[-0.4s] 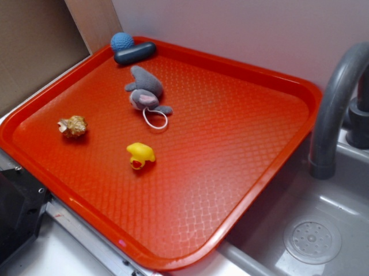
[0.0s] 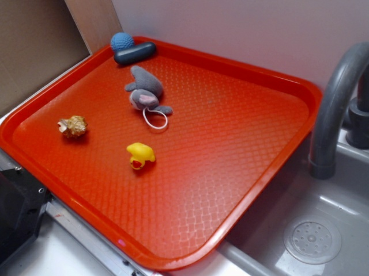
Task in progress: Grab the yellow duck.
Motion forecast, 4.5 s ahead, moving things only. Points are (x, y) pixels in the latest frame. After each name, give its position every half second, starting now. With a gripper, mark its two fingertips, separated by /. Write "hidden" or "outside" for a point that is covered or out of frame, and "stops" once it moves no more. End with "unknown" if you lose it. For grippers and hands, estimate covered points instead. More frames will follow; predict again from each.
yellow rubber duck: (141, 155) (141, 155) (141, 155) (141, 155) (141, 155) (141, 155) (133, 141) (124, 124) (118, 114) hidden
robot's right gripper: outside outside (73, 18)/(41, 47) (131, 87)/(82, 110) (153, 122)/(107, 140) (169, 143)/(125, 159) (166, 149)/(132, 161) (159, 147)/(130, 160) (115, 76)/(97, 96) outside

